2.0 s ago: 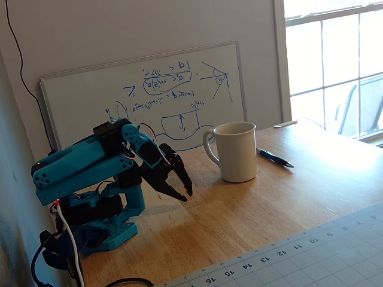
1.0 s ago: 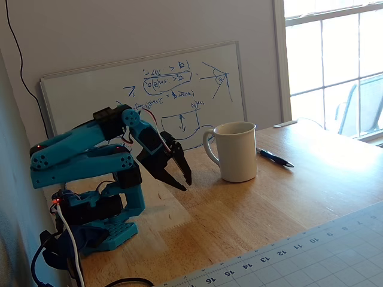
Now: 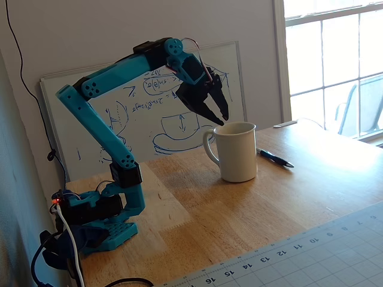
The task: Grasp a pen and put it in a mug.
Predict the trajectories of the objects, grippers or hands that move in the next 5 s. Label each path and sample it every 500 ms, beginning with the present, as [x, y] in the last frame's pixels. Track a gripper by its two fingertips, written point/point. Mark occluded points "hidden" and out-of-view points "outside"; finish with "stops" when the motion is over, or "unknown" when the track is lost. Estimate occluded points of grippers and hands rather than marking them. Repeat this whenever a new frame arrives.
gripper: [224, 124]/[226, 122] [262, 110]/[264, 108] [285, 118]/[286, 116] [298, 135]/[299, 133] [303, 153]/[304, 152] [306, 167]/[308, 165] [298, 163]/[299, 161] [301, 108]/[302, 106] [262, 121]/[263, 119] [259, 125]/[261, 124] [278, 127]/[279, 126]

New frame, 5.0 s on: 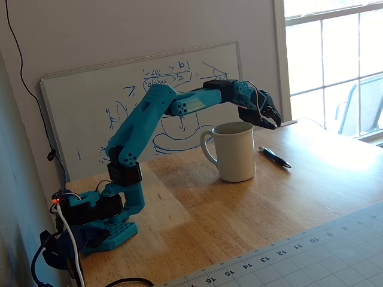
white mug: [233, 152] [233, 152] [233, 152] [230, 152] [225, 153] [221, 154] stops
blue and black pen: [275, 157] [275, 157] [275, 157] [274, 158] [272, 158] [270, 159] [268, 160] [265, 161] stops
gripper: [278, 127]/[279, 126] [304, 134]/[306, 133] [303, 151]/[306, 150] [288, 167]/[309, 159] [278, 143]/[301, 135] [275, 159]/[298, 153] [274, 160]/[297, 158] [269, 158]/[290, 158] [267, 158]/[287, 160] [267, 158]/[287, 161] [266, 163]/[286, 167]

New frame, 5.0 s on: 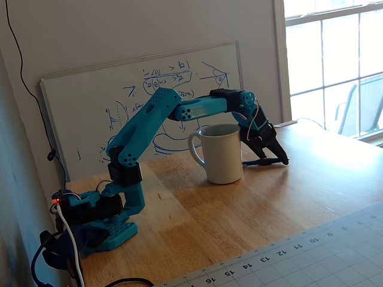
white mug: [220, 154] [220, 154] [220, 161] stops
blue and black pen: [262, 162] [262, 161] [261, 163] [271, 110] [273, 78] [259, 65] [243, 76] [229, 100] [226, 120] [227, 146] [226, 148]
gripper: [266, 163]/[286, 167] [267, 164]/[274, 165] [270, 161]/[274, 162] [277, 103]/[280, 103] [282, 52]/[286, 51] [266, 36]/[270, 35] [239, 60]/[243, 59] [229, 84]/[232, 83] [233, 104]/[236, 104] [234, 108]/[247, 109] [229, 103]/[234, 100]

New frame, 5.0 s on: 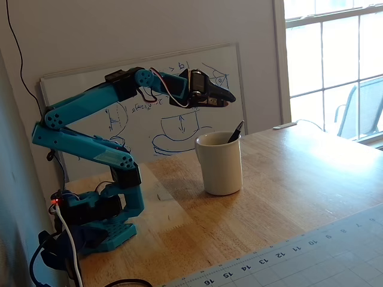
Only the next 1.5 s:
gripper: [229, 103]/[234, 100] [200, 152]/[203, 149] [194, 184]/[196, 181] [192, 196]/[195, 194]

